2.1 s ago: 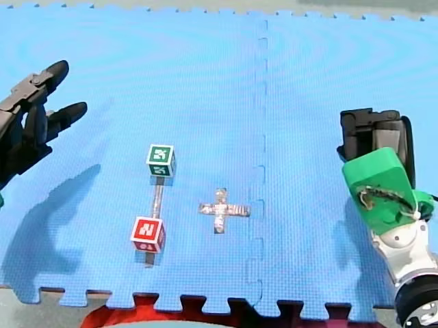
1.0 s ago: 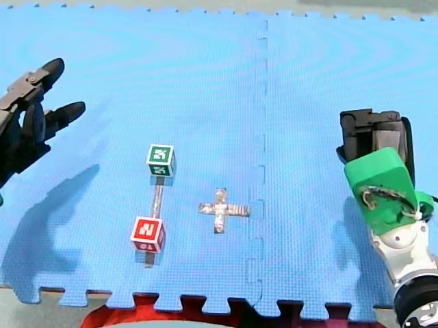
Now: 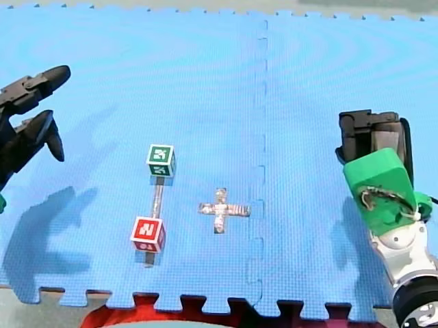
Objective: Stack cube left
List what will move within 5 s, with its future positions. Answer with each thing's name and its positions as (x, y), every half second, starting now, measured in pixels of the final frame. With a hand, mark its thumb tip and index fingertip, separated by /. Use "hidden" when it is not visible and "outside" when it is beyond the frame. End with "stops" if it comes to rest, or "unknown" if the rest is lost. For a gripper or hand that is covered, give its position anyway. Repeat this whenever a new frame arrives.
left robot hand: (50, 112)/(68, 70) (79, 140)/(79, 80) (80, 152)/(86, 98) (80, 164)/(100, 119) (89, 182)/(112, 141) (97, 202)/(124, 164) (114, 212)/(139, 174) (118, 221)/(144, 177) (114, 232)/(148, 182) (126, 229)/(154, 172) (133, 232)/(160, 174)

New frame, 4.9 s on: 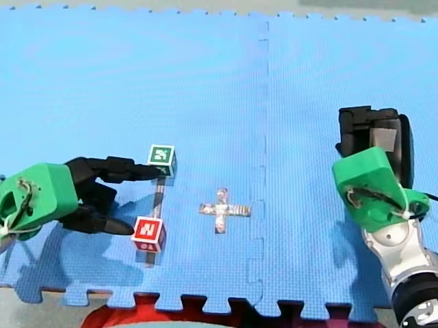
red cube: (148, 234) (148, 234) (148, 234) (148, 236) (148, 236) (149, 236) (149, 236) (147, 238) (144, 248) stops
left robot hand: (132, 231)/(159, 173) (134, 239)/(164, 182) (117, 256)/(164, 209) (130, 255)/(169, 212) (145, 250)/(173, 192) (152, 254)/(175, 189) (141, 256)/(169, 194) (136, 259)/(158, 214) (140, 245)/(157, 227) (151, 230)/(166, 220) (151, 240)/(175, 194)
right robot hand: (338, 146)/(349, 156) (339, 145)/(350, 155) (339, 145)/(350, 155) (336, 145)/(347, 154) (335, 145)/(347, 155) (341, 141)/(353, 154) (342, 139)/(355, 154) (343, 138)/(356, 155) (346, 136)/(360, 156) (343, 135)/(357, 156) (341, 136)/(356, 156)

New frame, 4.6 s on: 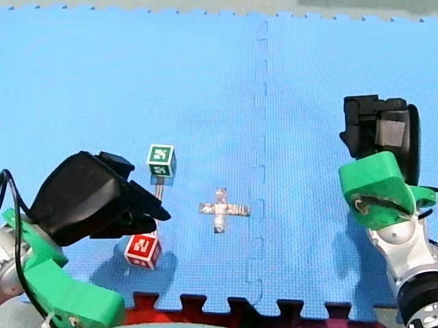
red cube: (143, 251) (143, 251) (143, 251) (143, 251) (143, 251) (143, 251) (144, 251) (145, 248) (145, 239) (146, 235) (149, 228)
left robot hand: (153, 227)/(168, 217) (151, 243)/(176, 189) (149, 257)/(182, 165) (146, 264)/(178, 177) (143, 275)/(178, 194) (138, 276)/(177, 199) (139, 266)/(175, 199) (139, 258)/(173, 200) (140, 253)/(169, 203) (141, 250)/(169, 204) (142, 244)/(169, 203)
right robot hand: (342, 135)/(357, 156) (341, 136)/(355, 157) (341, 135)/(355, 157) (343, 133)/(358, 155) (345, 132)/(360, 154) (348, 131)/(363, 154) (349, 130)/(365, 154) (351, 128)/(368, 152) (353, 123)/(370, 149) stops

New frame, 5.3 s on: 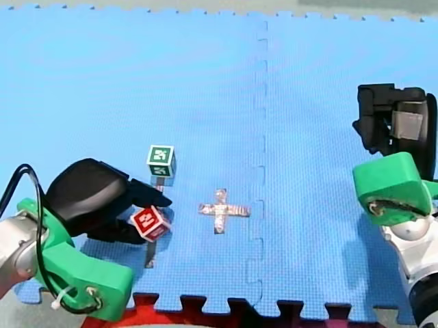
red cube: (151, 223) (161, 210) (169, 192) (188, 167) (204, 153) (211, 157) (213, 167) (213, 177) (215, 187) (214, 193) (217, 189)
left robot hand: (142, 240)/(170, 203) (153, 228)/(180, 190) (161, 211)/(188, 173) (178, 187)/(203, 151) (193, 172)/(218, 138) (201, 174)/(226, 140) (205, 184)/(229, 149) (207, 195)/(230, 160) (206, 204)/(232, 172) (203, 208)/(230, 179) (205, 204)/(234, 175)
right robot hand: (355, 124)/(372, 150) (351, 130)/(369, 155) (346, 134)/(363, 159) (340, 136)/(356, 159) (337, 133)/(352, 155) (334, 130)/(348, 153) (333, 128)/(347, 152) (333, 128)/(348, 152) (333, 127)/(347, 152) (330, 128)/(344, 151) (325, 127)/(339, 150)

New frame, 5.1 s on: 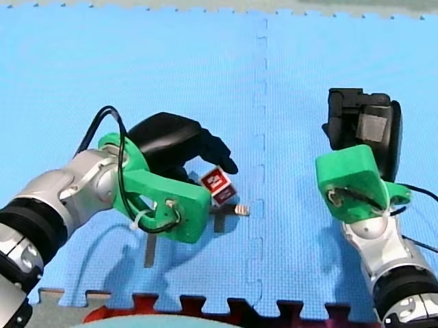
red cube: (218, 186) (215, 190) (211, 199) (213, 199) (215, 199) (217, 198) (214, 196) stops
green cube: hidden hidden hidden hidden hidden hidden hidden hidden hidden (161, 161) (166, 152)
left robot hand: (207, 202)/(235, 172) (206, 207)/(233, 174) (200, 213)/(227, 186) (202, 214)/(230, 186) (204, 214)/(233, 186) (210, 217)/(239, 178) (214, 222)/(244, 167) (214, 220)/(246, 164) (205, 199)/(240, 135) (195, 175)/(234, 97) (147, 140)/(168, 57)
right robot hand: (324, 127)/(338, 150) (320, 124)/(333, 146) (318, 120)/(329, 143) (317, 121)/(328, 144) (316, 122)/(327, 144) (316, 122)/(327, 143) (316, 122)/(328, 143) (318, 122)/(329, 143) (321, 123)/(331, 144) (322, 126)/(332, 145) (328, 129)/(338, 147)

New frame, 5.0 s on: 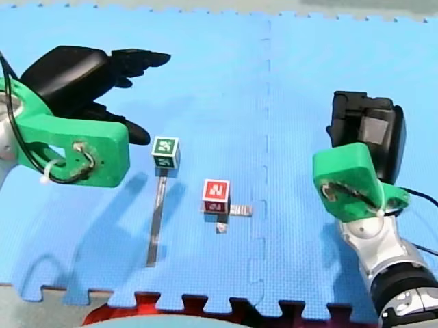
left robot hand: (147, 140)/(168, 57) (141, 144)/(156, 72) (138, 145)/(148, 79) (142, 142)/(150, 77) (151, 151)/(160, 93) (160, 164)/(171, 113) (157, 168)/(171, 120) (153, 169)/(170, 116) (151, 169)/(169, 113) (151, 171)/(169, 116) (149, 174)/(168, 120)
right robot hand: (328, 129)/(338, 147) (329, 130)/(339, 149) (332, 133)/(342, 152) (333, 134)/(343, 153) (334, 135)/(344, 154) (335, 136)/(345, 156) (337, 136)/(346, 157) (338, 137)/(347, 158) (339, 138)/(349, 159) stops

